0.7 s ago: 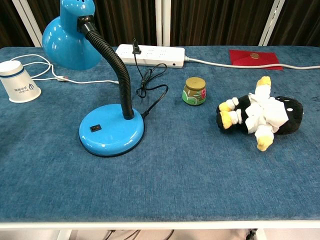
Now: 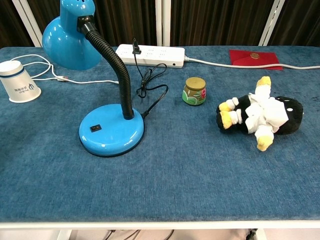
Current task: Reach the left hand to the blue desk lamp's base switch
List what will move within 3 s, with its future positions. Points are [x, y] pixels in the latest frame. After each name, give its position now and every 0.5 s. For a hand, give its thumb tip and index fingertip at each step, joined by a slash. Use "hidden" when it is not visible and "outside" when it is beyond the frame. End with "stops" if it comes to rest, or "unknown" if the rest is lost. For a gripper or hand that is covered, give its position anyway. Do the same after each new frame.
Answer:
five-fingered robot hand: outside outside [32, 161]/[73, 103] [53, 173]/[96, 122] [54, 174]/[96, 127] [54, 175]/[96, 128] [55, 171]/[93, 130]

